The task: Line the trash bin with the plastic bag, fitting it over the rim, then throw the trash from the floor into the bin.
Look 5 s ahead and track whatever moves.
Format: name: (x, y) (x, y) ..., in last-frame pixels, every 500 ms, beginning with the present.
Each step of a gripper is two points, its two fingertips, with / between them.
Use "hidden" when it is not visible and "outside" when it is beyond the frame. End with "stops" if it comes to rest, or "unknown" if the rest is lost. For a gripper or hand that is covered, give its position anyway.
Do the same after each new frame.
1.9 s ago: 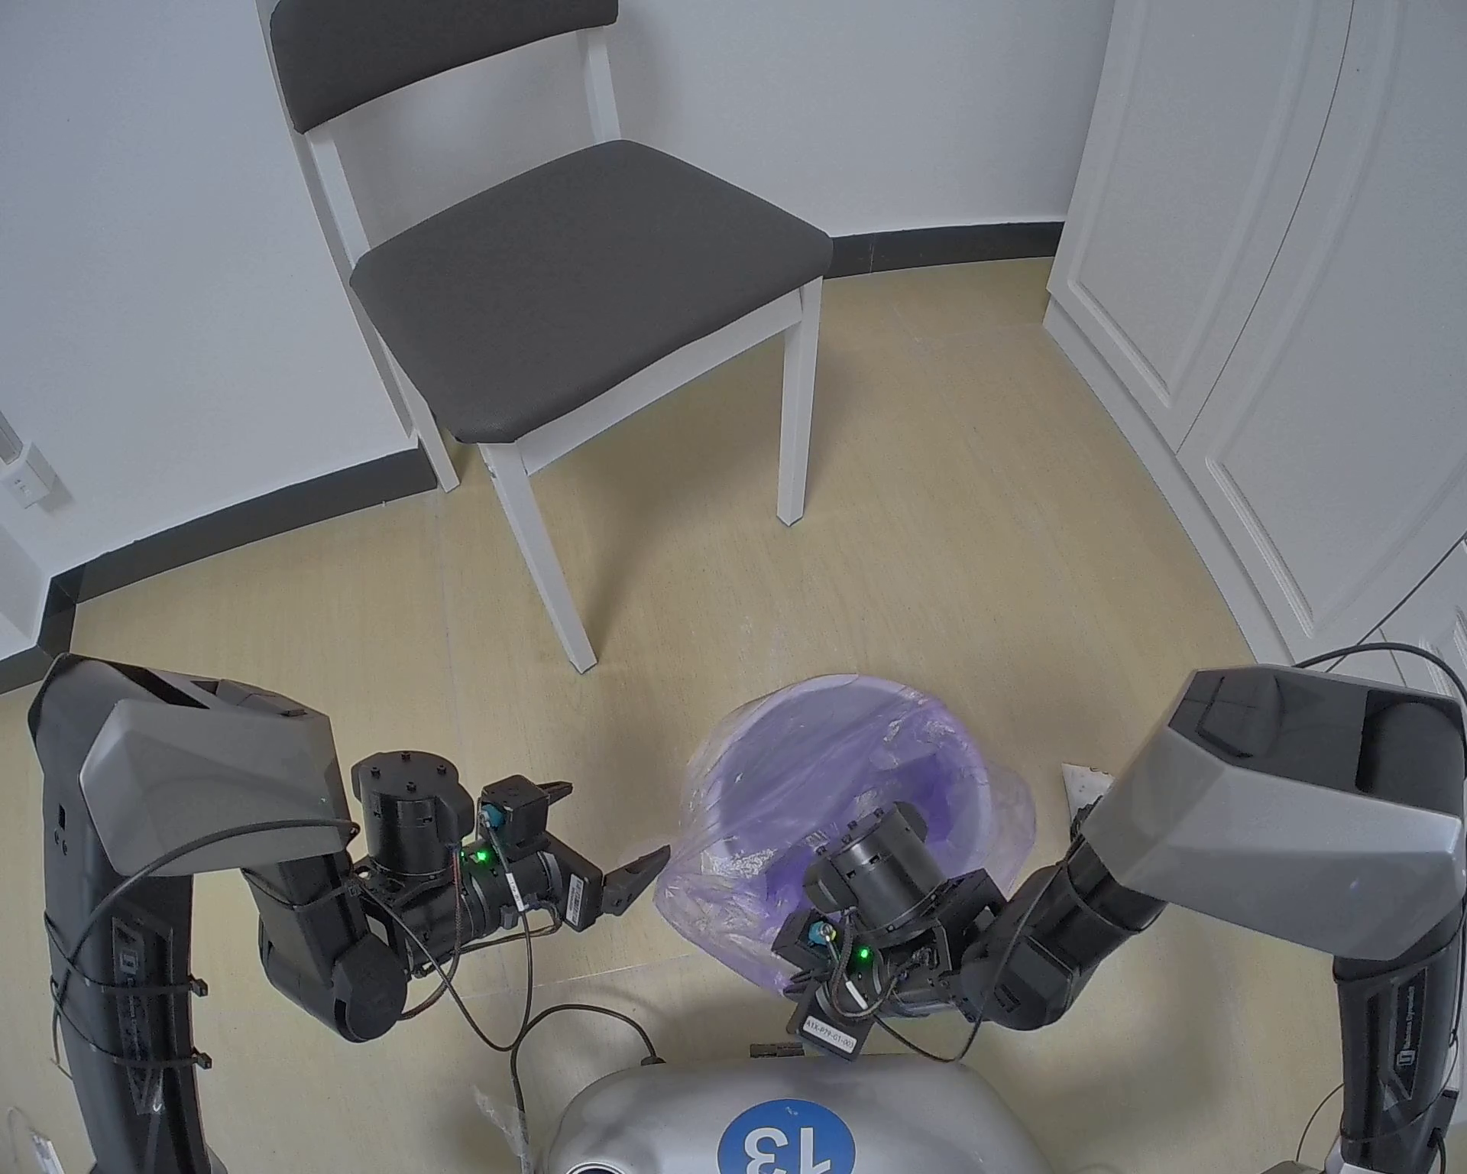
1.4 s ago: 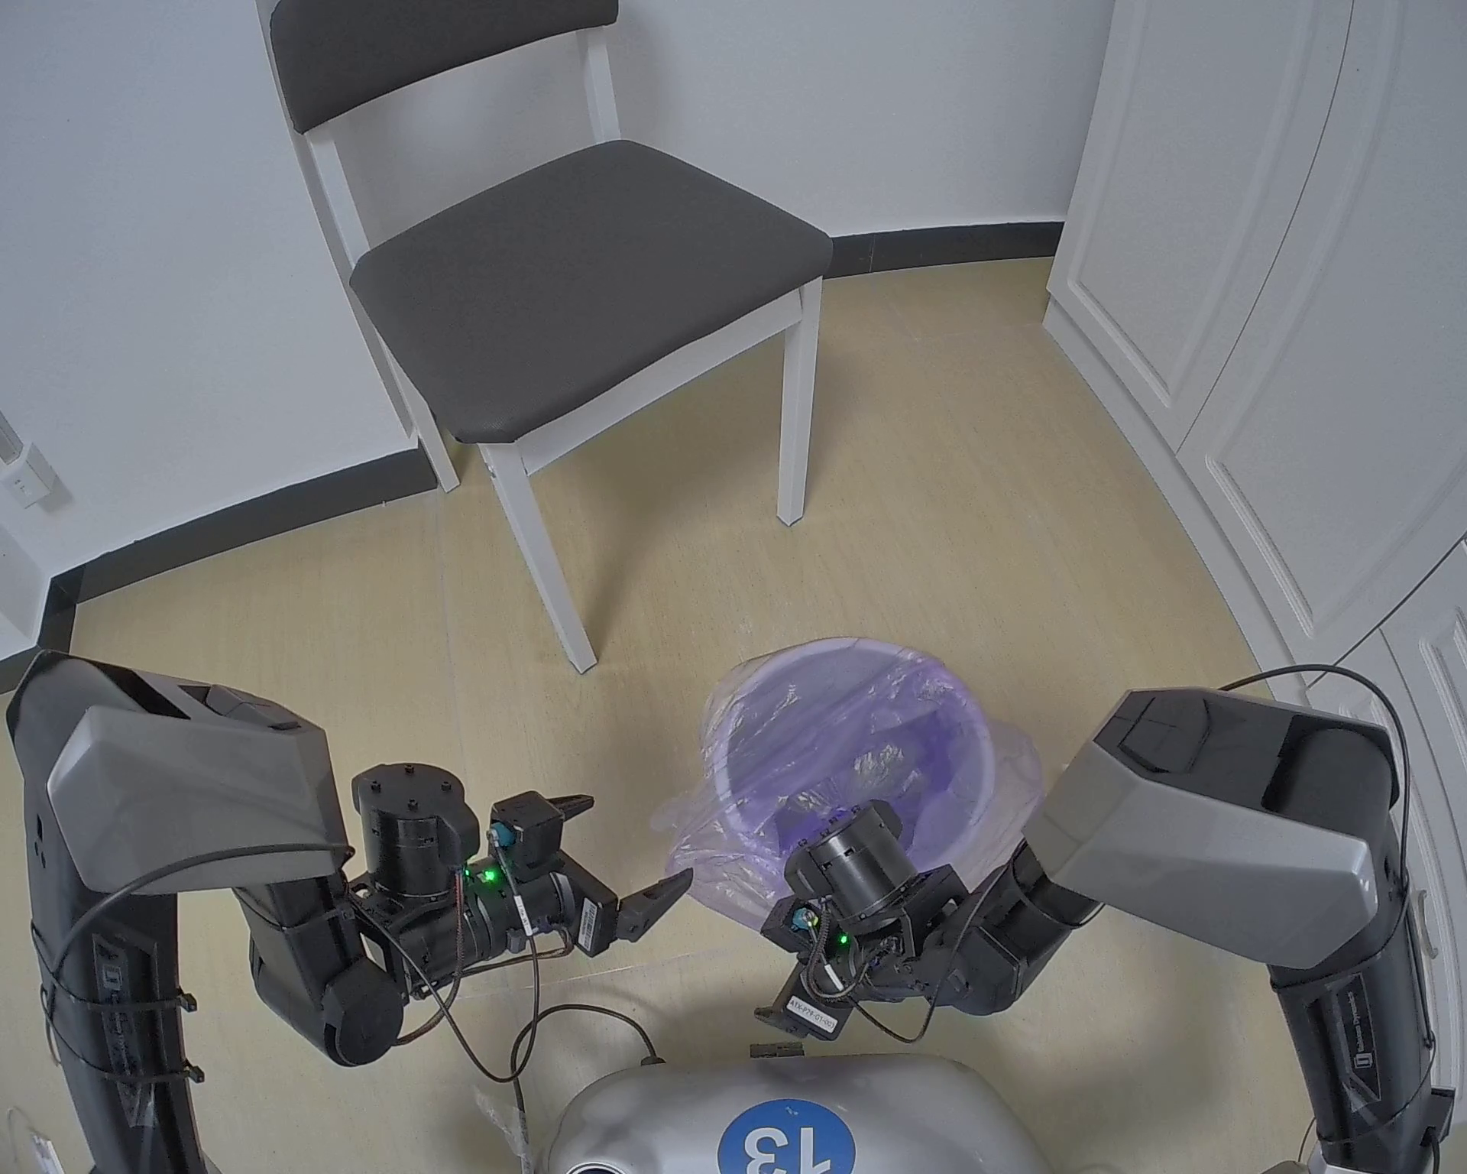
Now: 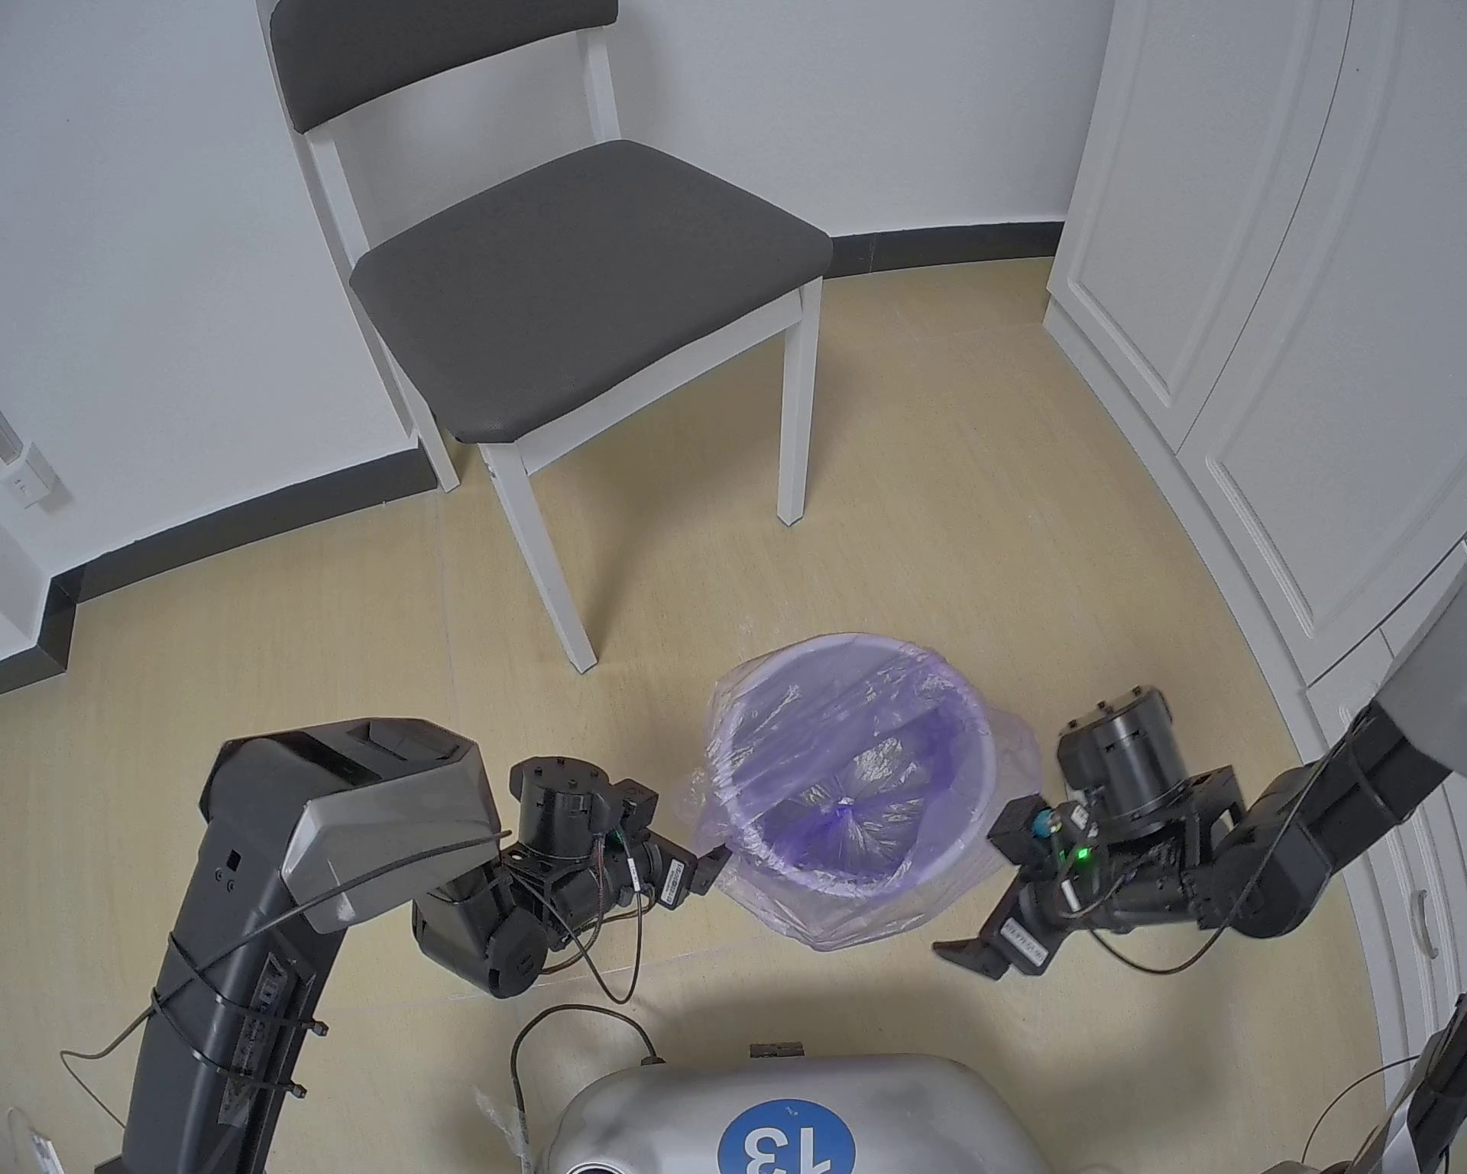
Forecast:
purple plastic bag: (857, 789) (857, 786) (837, 782) (828, 782) (828, 780) (829, 780) (832, 780) (834, 780) (833, 773) (822, 755) (817, 749)
robot's left gripper: (641, 799)/(728, 850) (615, 788)/(705, 838) (620, 782)/(710, 830) (609, 787)/(702, 828) (574, 814)/(672, 864) (637, 748)/(731, 817) (727, 642)/(808, 728) (759, 674)/(830, 760) (786, 691)/(789, 695) (755, 608)/(759, 611) (759, 602)/(764, 605)
robot's right gripper: (957, 935)/(1028, 835) (1004, 838)/(1071, 753) (950, 807)/(1013, 738) (945, 843)/(1003, 774) (983, 840)/(1045, 759) (1021, 829)/(1093, 745) (1045, 777)/(1129, 704) (1068, 763)/(1152, 693) stops

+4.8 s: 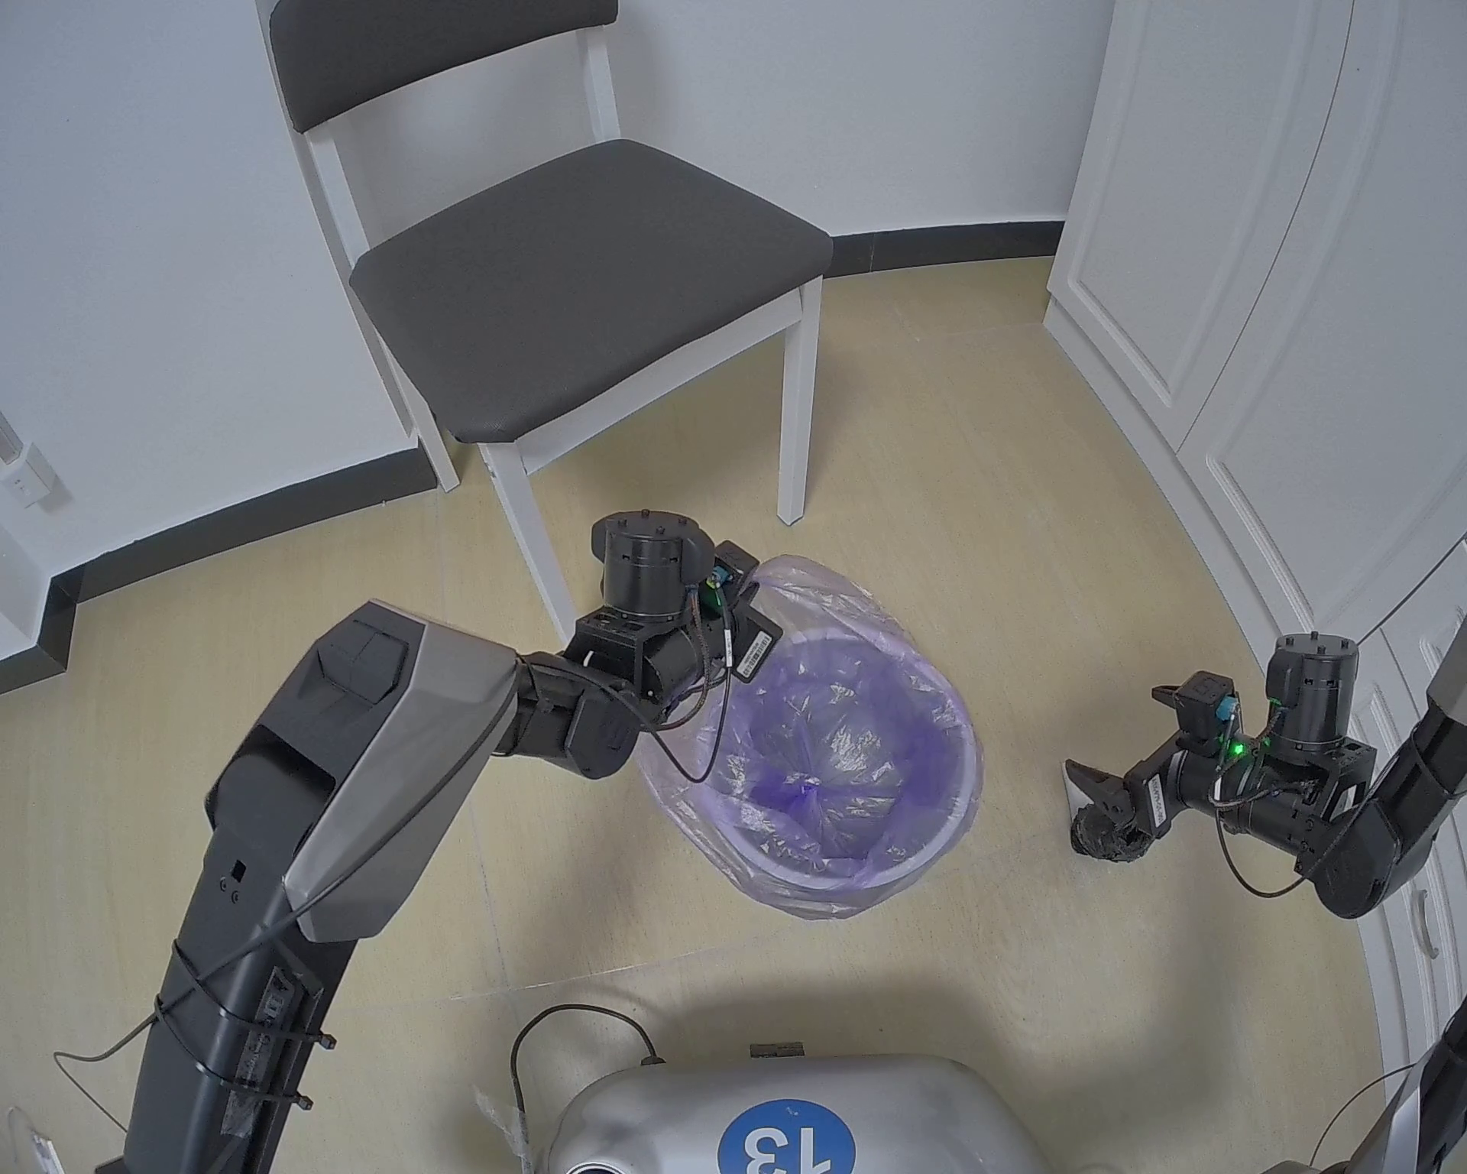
purple plastic bag: (814, 743) (823, 759) (823, 761) (821, 767) stops
robot's left gripper: (753, 586)/(758, 590) (713, 586)/(787, 630) (675, 575)/(766, 621) (640, 597)/(729, 639) (646, 618)/(736, 644) (611, 633)/(708, 642) (542, 620)/(646, 618) (485, 560)/(607, 579) (489, 539)/(616, 561) (491, 529)/(620, 555) (502, 537)/(633, 571)
robot's right gripper: (1071, 764)/(1154, 698) (1073, 764)/(1155, 699) (1076, 763)/(1158, 700) (1079, 764)/(1160, 703) (1078, 769)/(1158, 710) (1072, 774)/(1148, 726) (1108, 791)/(1180, 752) (1105, 826)/(1176, 789) (1092, 833)/(1163, 801) (1102, 835)/(1155, 812) (1129, 811)/(1133, 809)

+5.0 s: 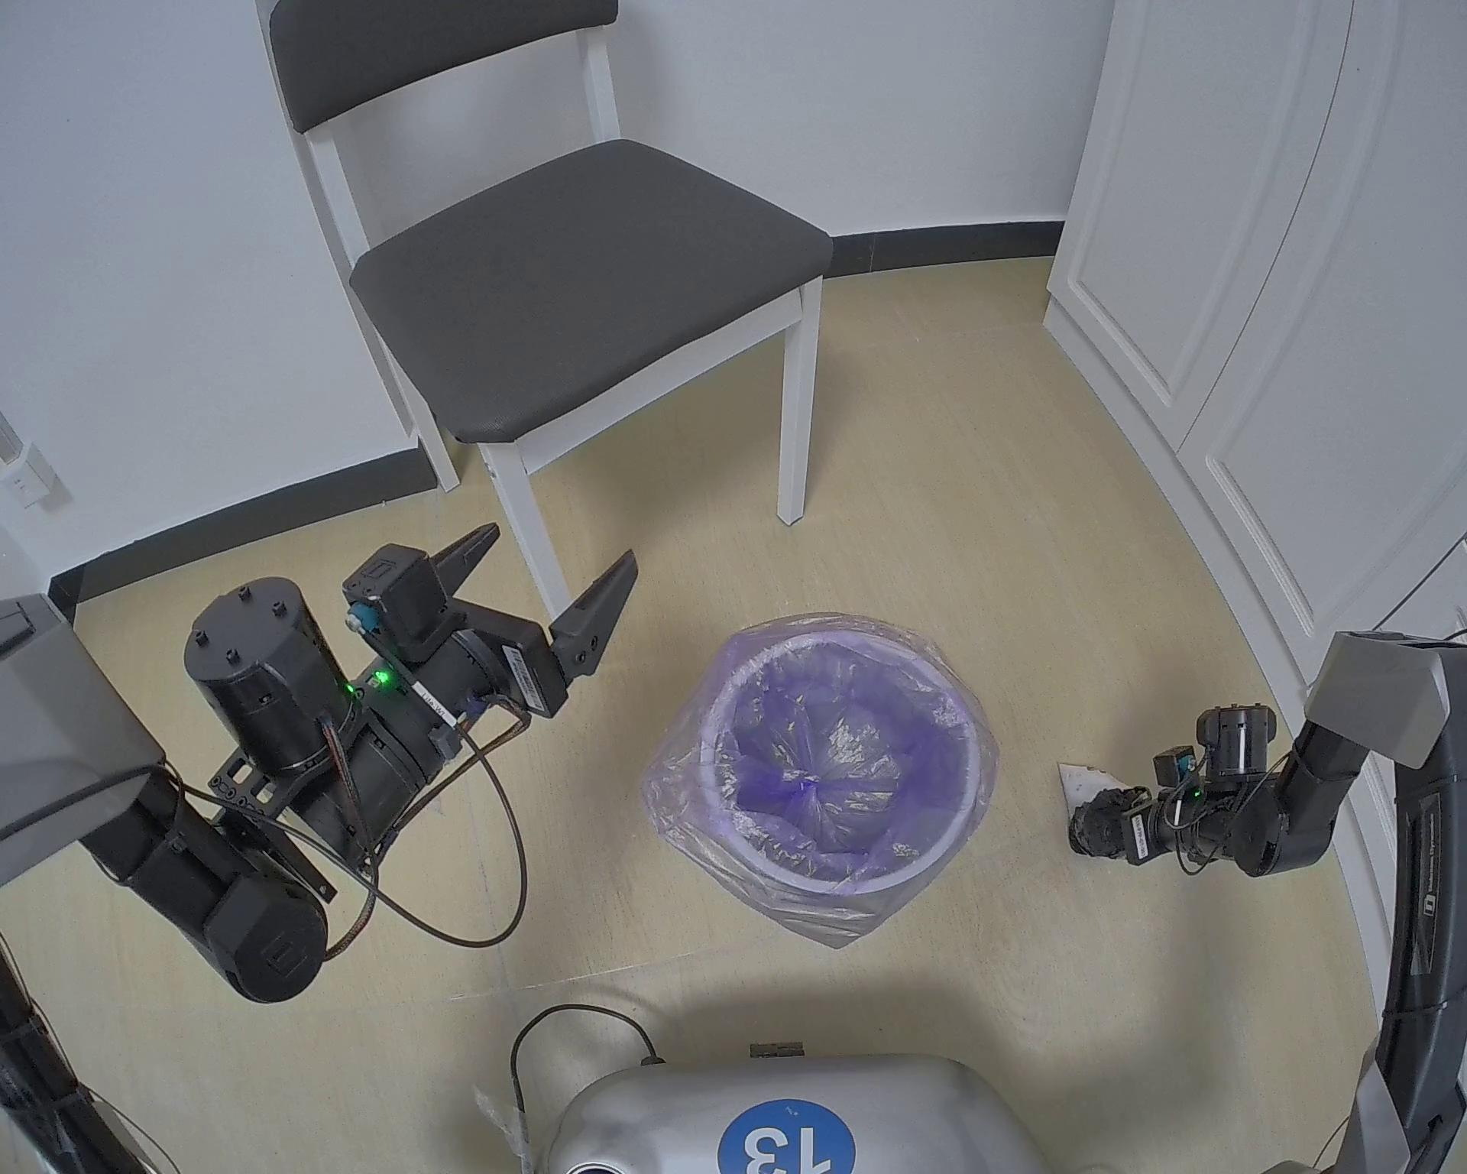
crumpled black and white trash: (1103, 814) (1107, 760) (1111, 706) (1102, 656) (1070, 612) (869, 680) (816, 724) (844, 762) (852, 803) (853, 823) (851, 820)
robot's left gripper: (502, 537)/(633, 571) (509, 545)/(643, 587) (507, 547)/(643, 592) (501, 537)/(638, 581) (459, 488)/(603, 535) (388, 441)/(542, 506) (342, 412)/(495, 469) (342, 414)/(495, 471) (350, 420)/(503, 484) stops
robot's right gripper: (1129, 811)/(1133, 809) (1128, 821)/(1132, 819) (1133, 746)/(1137, 744) (1135, 662)/(1139, 660) (1084, 602)/(1089, 599) (851, 634)/(857, 629) (844, 674)/(850, 669) (876, 748)/(881, 742) (879, 812)/(884, 806) (885, 854)/(889, 847) (886, 766)/(891, 759)

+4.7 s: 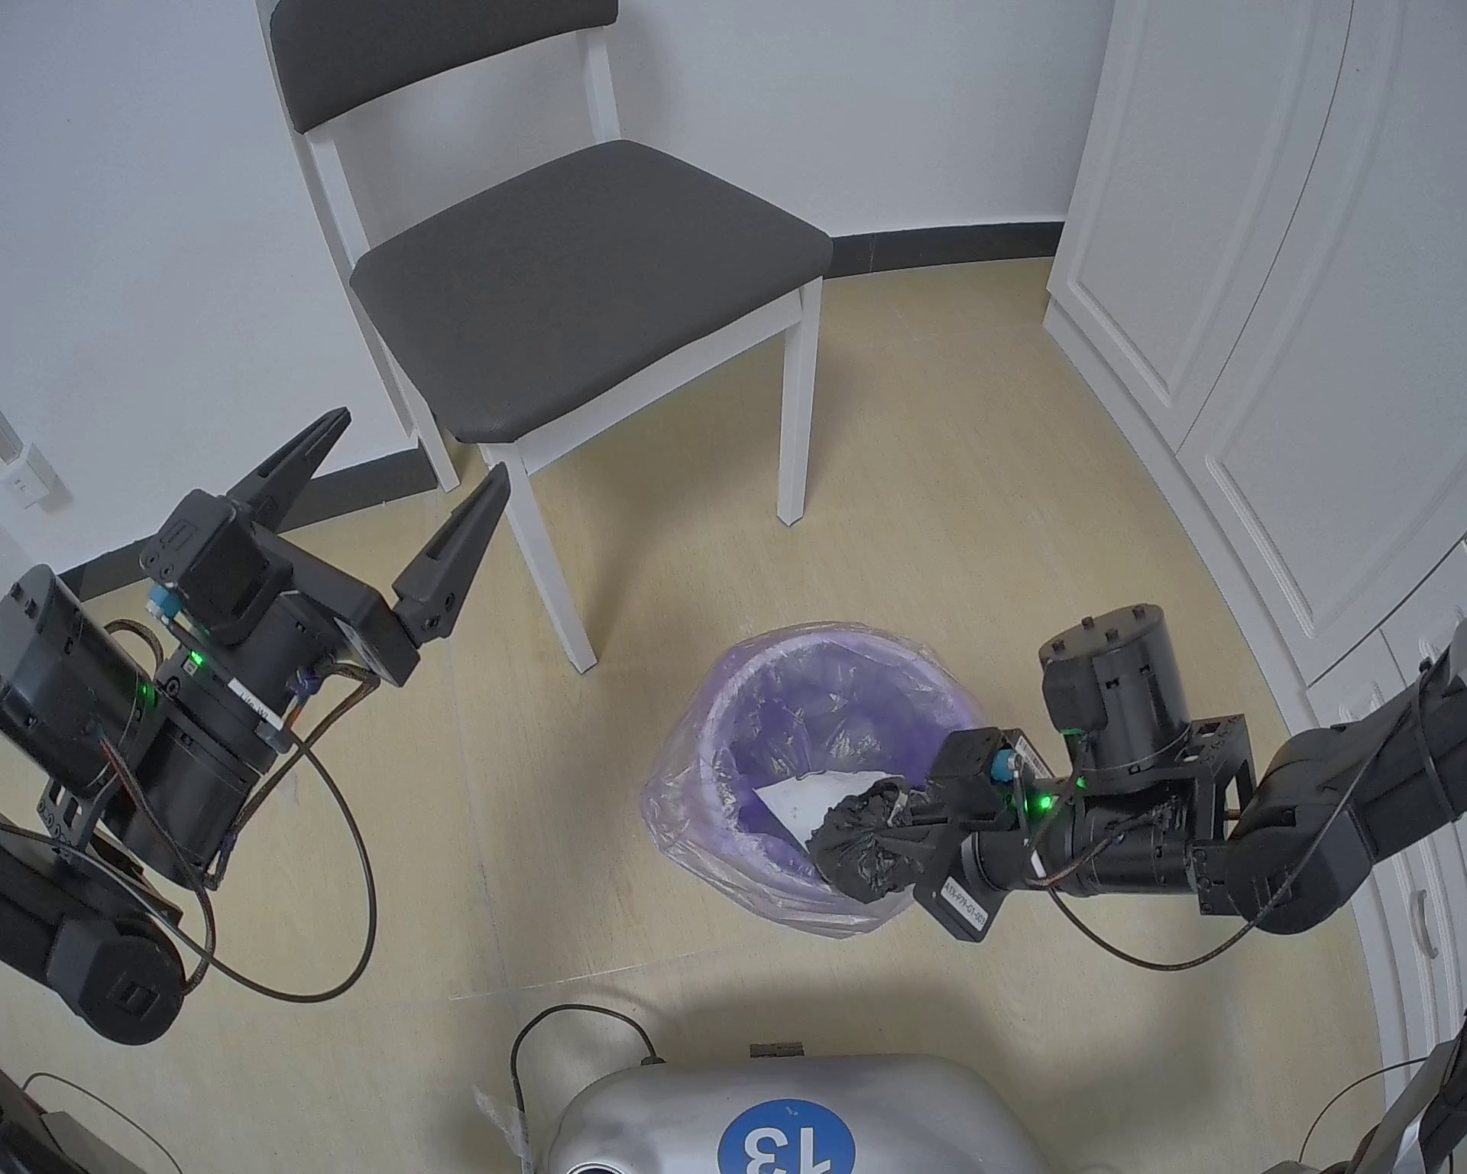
crumpled black and white trash: (855, 830) (848, 813) (839, 798) (828, 791) (822, 792) (827, 786) (836, 787) (846, 805) stops
robot's left gripper: (352, 423)/(504, 486) (357, 428)/(509, 492) (356, 432)/(505, 496) (367, 442)/(513, 510) (376, 453)/(522, 522) (376, 453)/(522, 522) (373, 448)/(519, 516) (435, 518)/(575, 593) (571, 678)/(687, 735) (607, 727)/(719, 751) (582, 769)/(686, 796)
robot's right gripper: (883, 830)/(888, 823) (875, 774)/(880, 767) (857, 781)/(861, 775) (831, 781)/(835, 776) (839, 790)/(843, 785) (843, 760)/(847, 755) (808, 795)/(878, 711) (820, 792)/(896, 701) (975, 812)/(1045, 718) (1028, 804)/(1099, 711) (1045, 815)/(1116, 723)

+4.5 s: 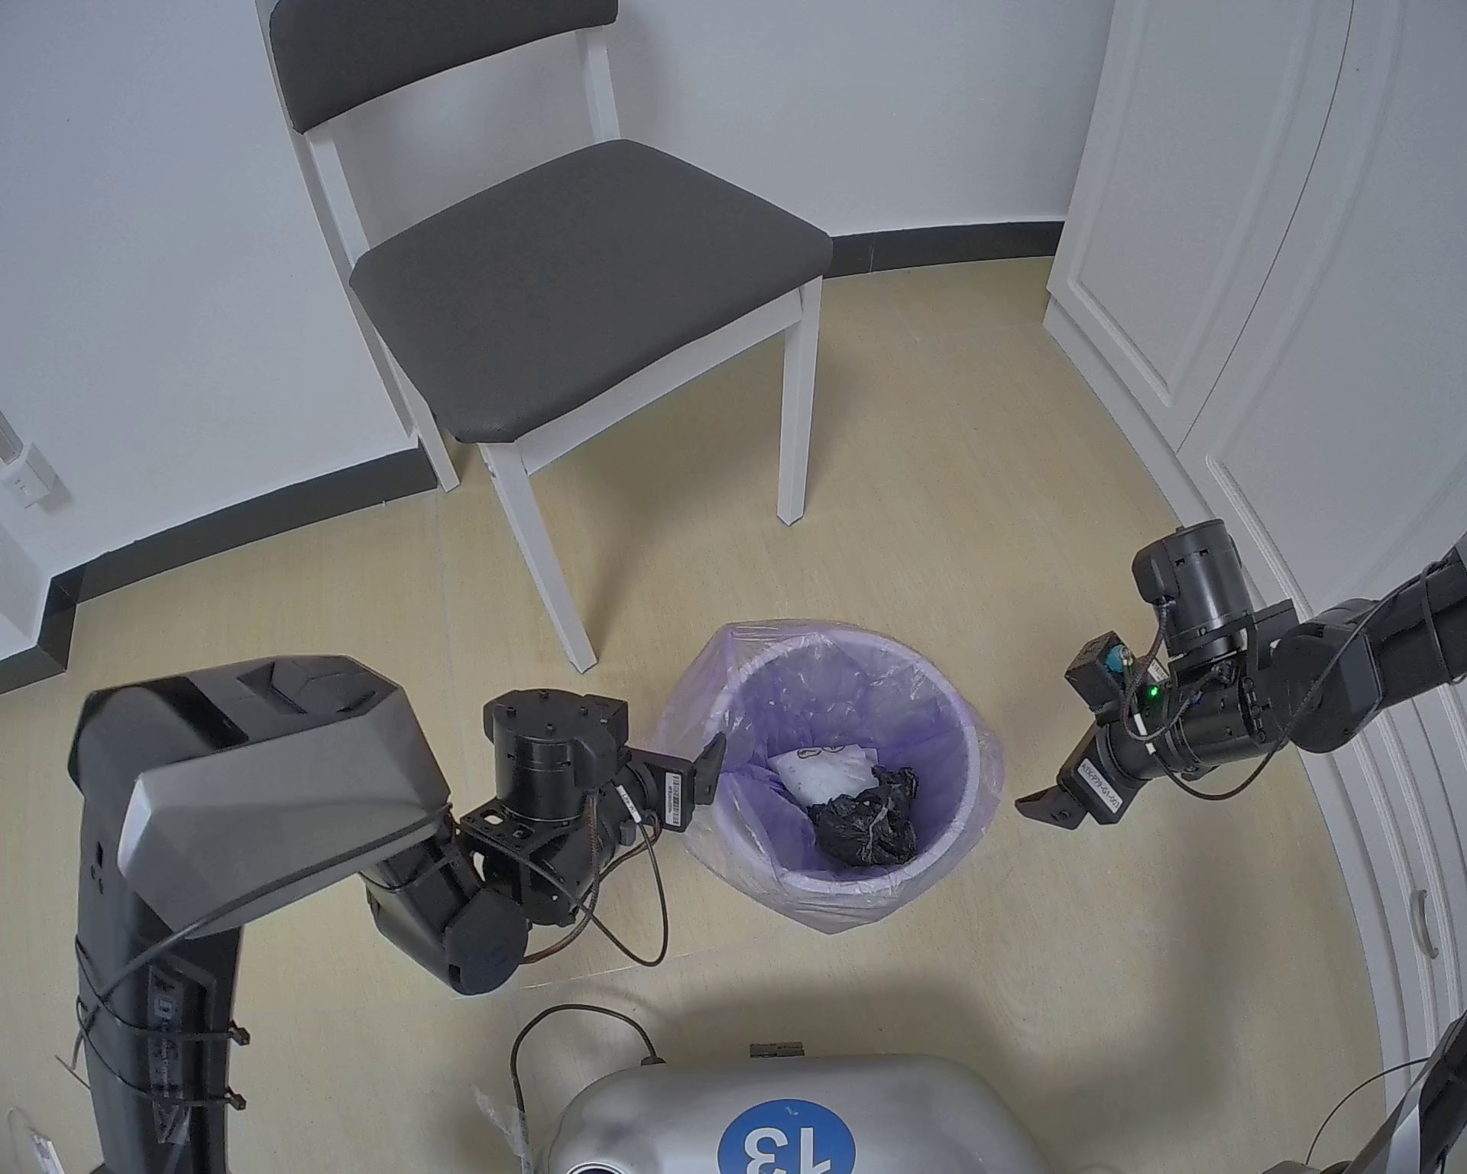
robot's left gripper: (607, 727)/(719, 751) (582, 769)/(686, 796) (605, 787)/(702, 807) (596, 787)/(692, 805) (597, 784)/(694, 802) (571, 797)/(670, 818) (488, 741)/(600, 762) (299, 594)/(418, 601) (126, 461)/(237, 447) outside outside
robot's right gripper: (1028, 804)/(1099, 711) (1045, 815)/(1116, 723) (1033, 811)/(1104, 725) (995, 803)/(1066, 731) (963, 797)/(1034, 741) (983, 813)/(1054, 756) (1063, 721)/(1151, 692) (1207, 533)/(1298, 542) (1342, 366)/(1425, 399) outside outside

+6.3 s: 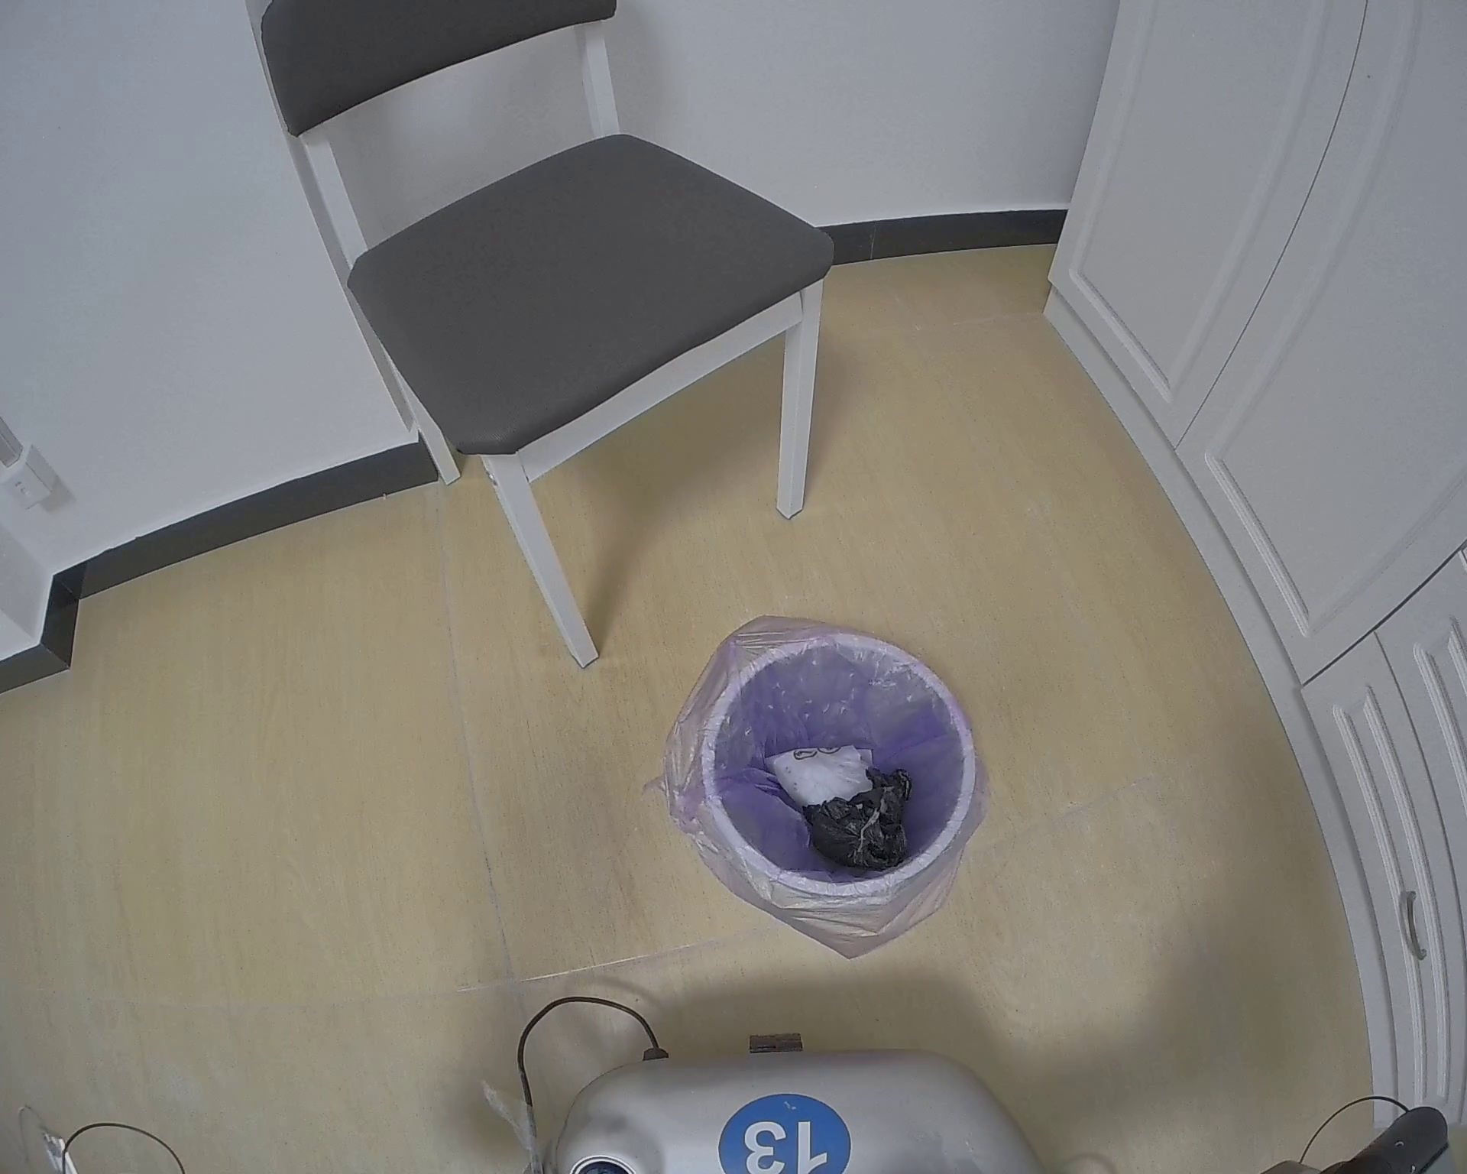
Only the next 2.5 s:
robot's left gripper: outside outside outside (65, 973)/(172, 1031) (78, 984)/(185, 1041) (77, 984)/(183, 1039)
robot's right gripper: outside outside (1434, 962)/outside (1378, 998)/(1460, 915) (1367, 1010)/(1443, 931) (1380, 988)/(1462, 926)

